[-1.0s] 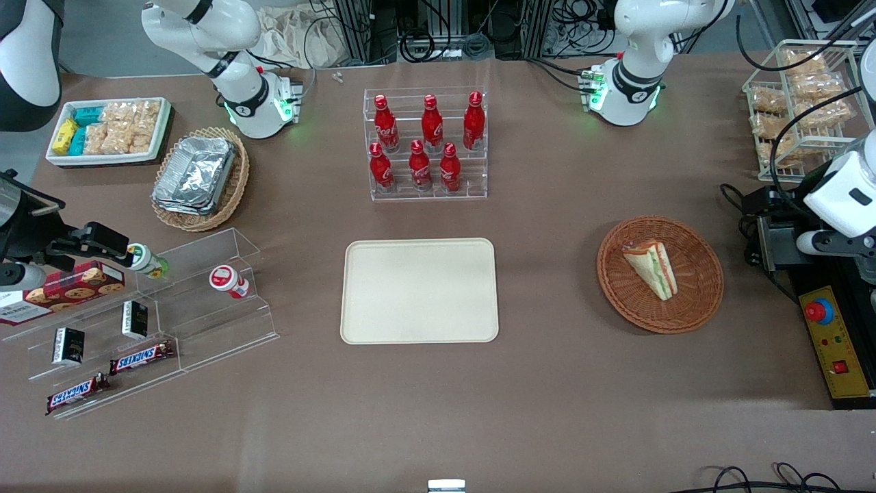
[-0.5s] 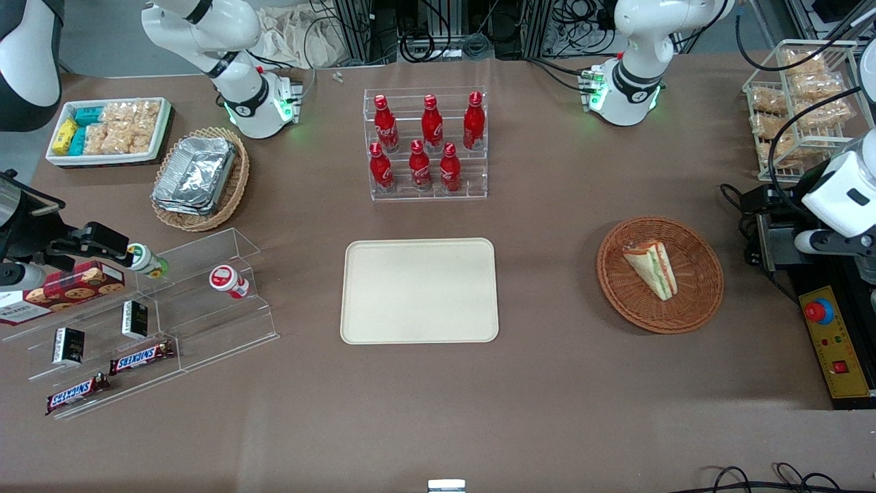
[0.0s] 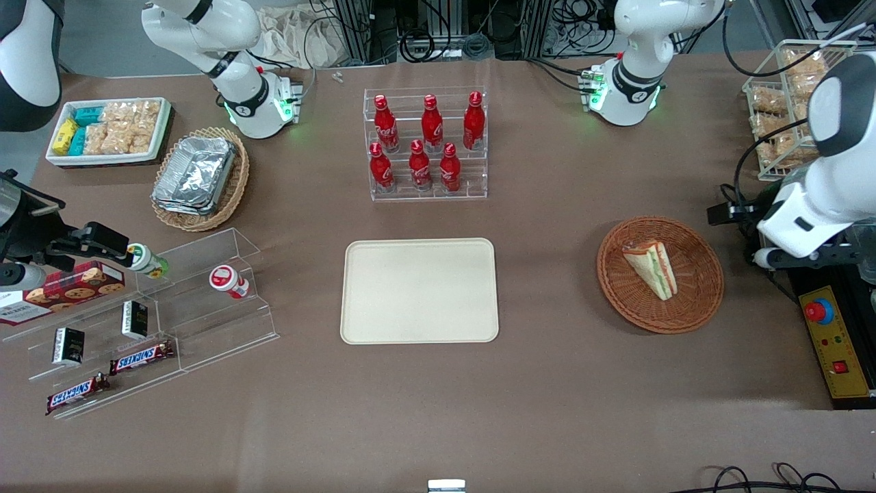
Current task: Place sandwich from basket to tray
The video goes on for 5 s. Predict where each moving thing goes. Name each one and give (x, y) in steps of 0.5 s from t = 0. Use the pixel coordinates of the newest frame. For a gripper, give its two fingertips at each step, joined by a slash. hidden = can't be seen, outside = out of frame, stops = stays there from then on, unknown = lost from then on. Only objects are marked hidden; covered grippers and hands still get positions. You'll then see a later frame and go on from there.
wrapped triangular sandwich: (653, 268) (653, 268) (653, 268) (653, 268) (652, 267) (664, 253) (639, 248) (569, 260) (506, 272) (496, 280) (486, 287)
gripper: (712, 221)/(763, 217) (671, 242)/(713, 231) (653, 258)/(686, 239) (641, 263)/(672, 245) (639, 261)/(661, 247) (656, 239)/(664, 235) (670, 209)/(677, 207) (579, 216)/(586, 216) (500, 245)/(507, 246) (483, 269)/(489, 269) (476, 273)/(481, 273)

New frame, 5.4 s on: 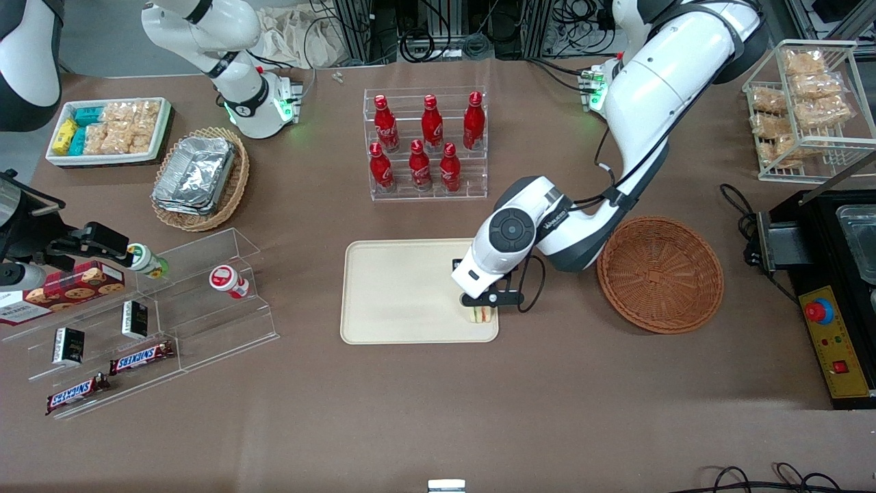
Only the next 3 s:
gripper: (470, 274)/(487, 274) (498, 273)/(538, 268) (589, 243)/(636, 242) (647, 234)/(697, 226) (677, 230)/(729, 222) (721, 229)/(775, 221) (730, 227)/(783, 220)

